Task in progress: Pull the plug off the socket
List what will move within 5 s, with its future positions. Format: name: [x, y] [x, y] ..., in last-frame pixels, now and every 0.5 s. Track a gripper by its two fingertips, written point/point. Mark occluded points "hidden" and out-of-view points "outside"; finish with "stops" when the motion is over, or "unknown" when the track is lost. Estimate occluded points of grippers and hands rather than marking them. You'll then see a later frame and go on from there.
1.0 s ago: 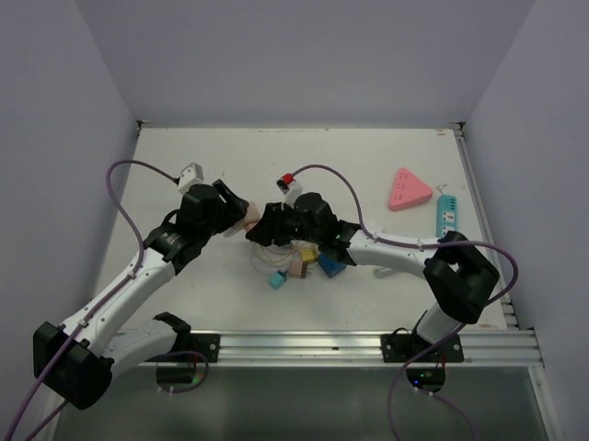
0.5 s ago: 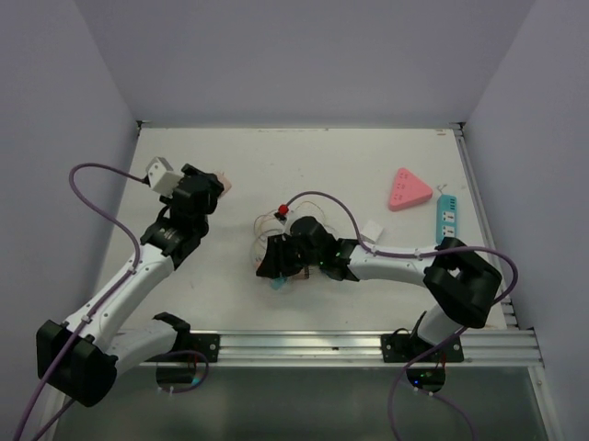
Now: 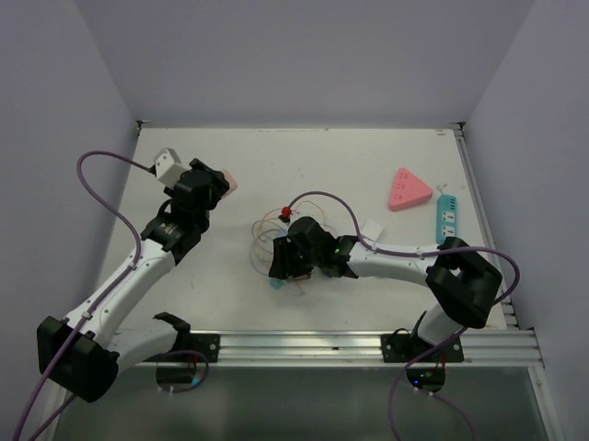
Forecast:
pale pink cube socket: [224, 184] [235, 208] [244, 213] [251, 216] [251, 219] [256, 220] [267, 218] [284, 202] [301, 186] [306, 189] [308, 191]
white plug with cable: hidden [215, 221] [224, 221] [232, 220] [235, 223] [242, 227] [256, 230] [273, 218] [291, 206] [297, 211] [300, 215]
robot's left gripper: [204, 187]/[219, 173] [216, 205]/[235, 197] [231, 205]/[251, 202] [240, 204]/[260, 204] [245, 208]/[264, 209] [246, 207]/[264, 209] [240, 190]/[269, 191] [227, 197]/[256, 204] [262, 210]/[284, 230] [285, 211]/[304, 233] [295, 218]/[302, 225]
robot's right gripper: [271, 273]/[283, 270] [271, 269]/[288, 263] [267, 257]/[287, 239] [263, 241]/[281, 211] [246, 230]/[263, 199] [247, 230]/[257, 209] [269, 242]/[279, 224] [285, 223]/[301, 212] [294, 190]/[313, 185] [294, 199]/[312, 196] [293, 201]/[311, 199]

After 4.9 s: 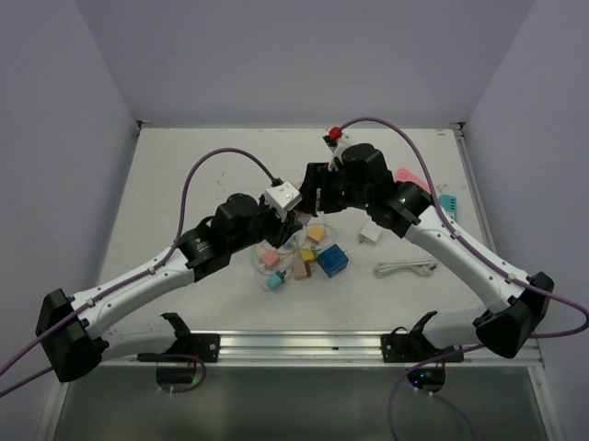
pale pink cube socket: [308, 191] [316, 189] [347, 172] [347, 186] [344, 204] [341, 222] stops
white plug with cable: [300, 215] [301, 218] hidden hidden hidden hidden [267, 239] stops
robot's left gripper: [295, 217]/[301, 224] [297, 223]/[304, 231] [281, 258]/[288, 265] [262, 245]/[271, 248] [268, 240]/[277, 243] [257, 240]/[282, 246] [239, 220]/[270, 225] [203, 191]/[240, 191] [136, 181]/[179, 171] [73, 194]/[117, 175] [67, 213]/[105, 186]
robot's right gripper: [292, 201]/[311, 199] [297, 203]/[315, 202] [337, 173]/[356, 174] [347, 195]/[366, 194] [337, 212]/[356, 211] [330, 221]/[348, 217] [326, 226]/[350, 221] [334, 203]/[366, 200] [408, 168]/[450, 174] [482, 210]/[526, 220] [478, 217]/[522, 227]

